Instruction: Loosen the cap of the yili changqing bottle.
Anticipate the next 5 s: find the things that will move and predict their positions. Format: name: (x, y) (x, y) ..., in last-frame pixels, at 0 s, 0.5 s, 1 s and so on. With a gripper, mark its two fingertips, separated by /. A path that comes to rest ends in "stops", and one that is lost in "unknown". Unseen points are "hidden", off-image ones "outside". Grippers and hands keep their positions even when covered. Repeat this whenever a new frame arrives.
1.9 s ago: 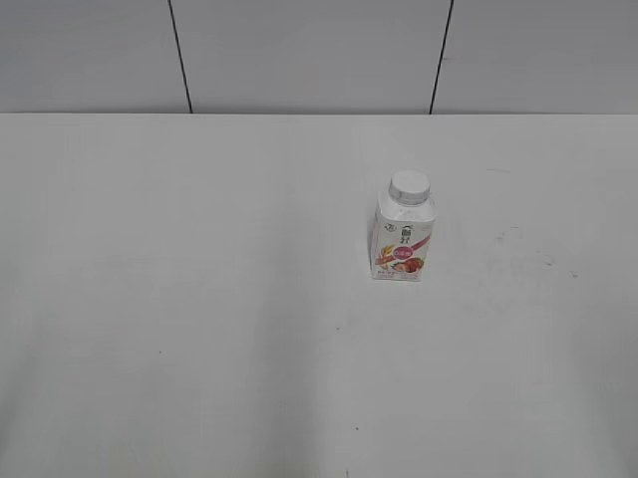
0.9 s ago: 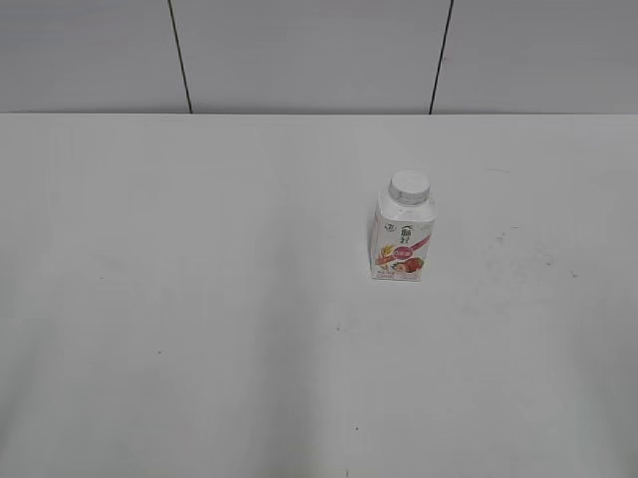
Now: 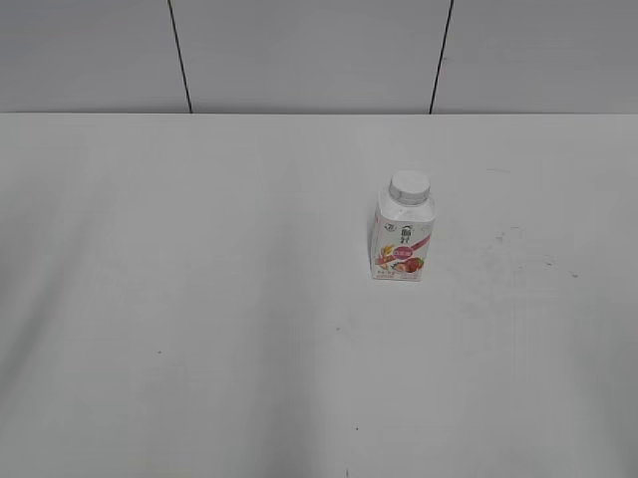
white yogurt bottle: (403, 228) (403, 228) (403, 228) (403, 228) (403, 228) (403, 228) (403, 228) (403, 228) (403, 228) (394, 224) (354, 209)
robot's left gripper: outside outside (85, 132)/(135, 149) (168, 154)/(202, 179) (230, 177)/(238, 209) (308, 204)/(310, 238) (361, 217)/(362, 253) (392, 213)/(395, 247) (399, 220)/(402, 253) (399, 222)/(401, 246) (343, 197)/(345, 218)

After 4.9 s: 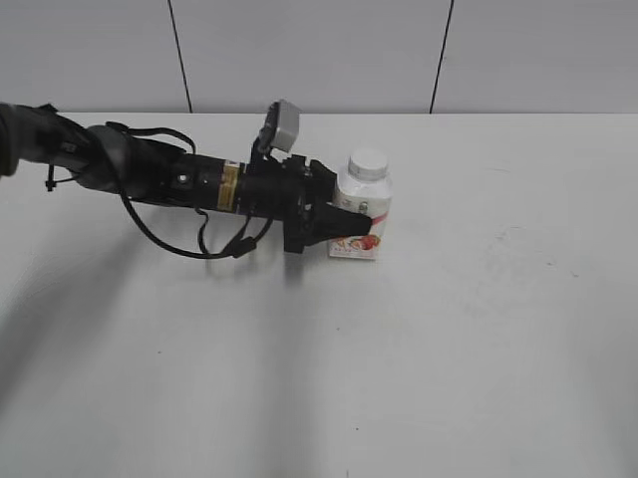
white yogurt bottle: (360, 207) (327, 217) (328, 216) (327, 203) (325, 219) stops
robot's left gripper: (354, 199)/(355, 221) (323, 212)/(324, 235) (325, 211)/(326, 233) (323, 198)/(325, 222) (323, 215)/(325, 237) stops
robot's right gripper: outside outside outside outside outside outside outside outside outside outside (445, 112)/(500, 126)

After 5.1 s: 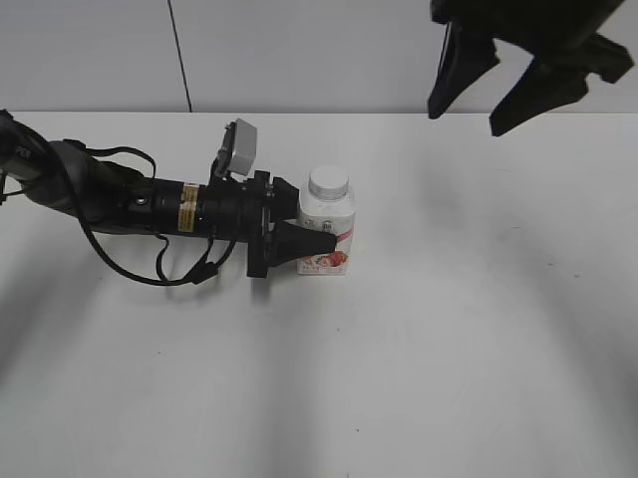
robot's right gripper: (425, 115)/(479, 129) (332, 150)/(381, 161) (311, 162)/(357, 174) (299, 180)/(345, 191) (307, 182)/(344, 190) (309, 186)/(343, 185) (312, 189)/(343, 185) (312, 188)/(346, 189) (313, 190)/(347, 189) (316, 196)/(340, 183) (323, 201)/(332, 179)

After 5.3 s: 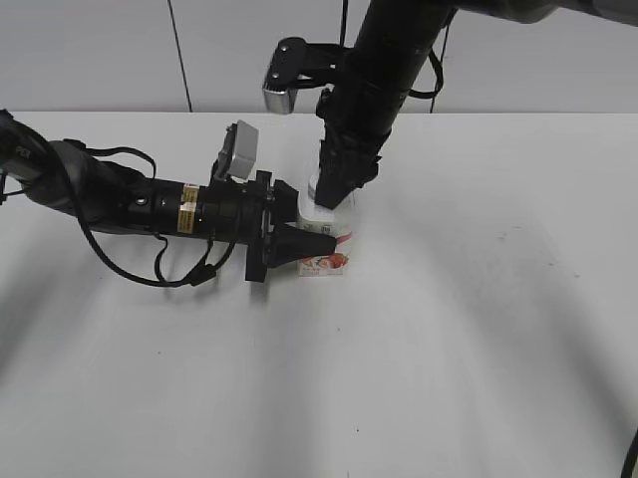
robot's right gripper: (329, 203)/(328, 178) (336, 204)/(322, 178) (336, 204)/(321, 178) (335, 210)/(319, 176) (326, 205)/(318, 166) (298, 168)/(330, 146) (304, 154)/(357, 158) (300, 167)/(353, 174) (302, 175)/(355, 182) (306, 177)/(349, 184) (309, 178)/(345, 183)

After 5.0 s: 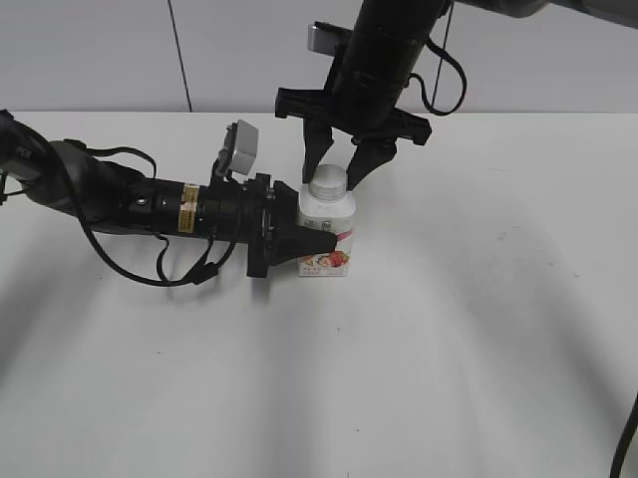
robot's right gripper: (309, 178)/(345, 183) (309, 178)/(344, 183) (309, 182)/(341, 179) (316, 190)/(332, 172) (323, 193)/(325, 169) (326, 194)/(321, 169) (327, 194)/(321, 169) (327, 195)/(321, 169) (330, 197)/(323, 167) (322, 184)/(320, 148) (306, 150)/(323, 120)

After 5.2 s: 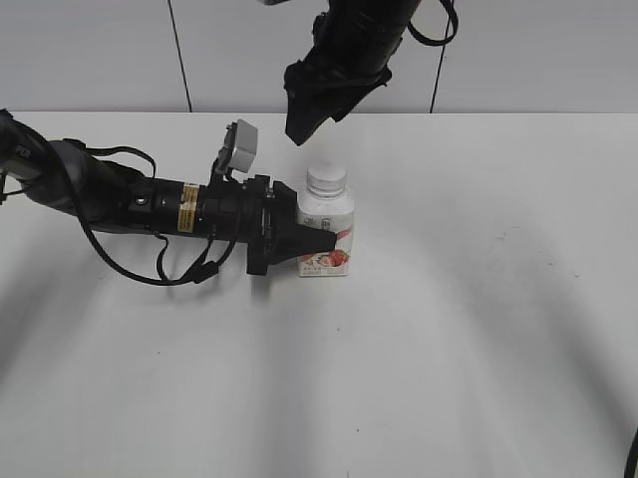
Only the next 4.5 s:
robot's right gripper: (298, 137)/(331, 118) (302, 141)/(351, 142) (307, 155)/(356, 159) (299, 163)/(349, 168) (299, 170)/(348, 175) (306, 171)/(341, 174) (307, 172)/(341, 173) (309, 176)/(337, 169) (313, 181)/(330, 165) (318, 185)/(324, 163)

